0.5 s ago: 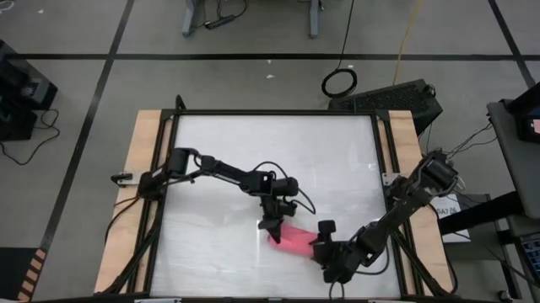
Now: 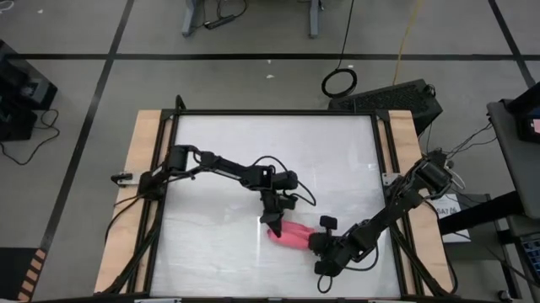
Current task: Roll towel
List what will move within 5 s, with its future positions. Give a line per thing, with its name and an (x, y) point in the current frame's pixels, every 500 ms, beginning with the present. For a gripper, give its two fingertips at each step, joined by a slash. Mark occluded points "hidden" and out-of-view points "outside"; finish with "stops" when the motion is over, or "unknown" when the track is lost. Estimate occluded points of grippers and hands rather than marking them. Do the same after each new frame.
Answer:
pink towel: (292, 235) (292, 228) (291, 221) (291, 216) stops
robot's left gripper: (280, 237)/(279, 238) (281, 220)/(276, 227) (285, 222)/(282, 230) (285, 216)/(282, 224) (283, 177)/(282, 187) (246, 158)/(247, 167) (234, 161)/(237, 168) (228, 166)/(230, 173) (229, 172)/(231, 178) stops
robot's right gripper: (309, 246)/(309, 244) (306, 242)/(306, 242) (304, 236)/(304, 235) (300, 235)/(302, 232) (310, 205)/(310, 191) (332, 178)/(332, 168) (331, 173)/(333, 164) (330, 178)/(331, 169) stops

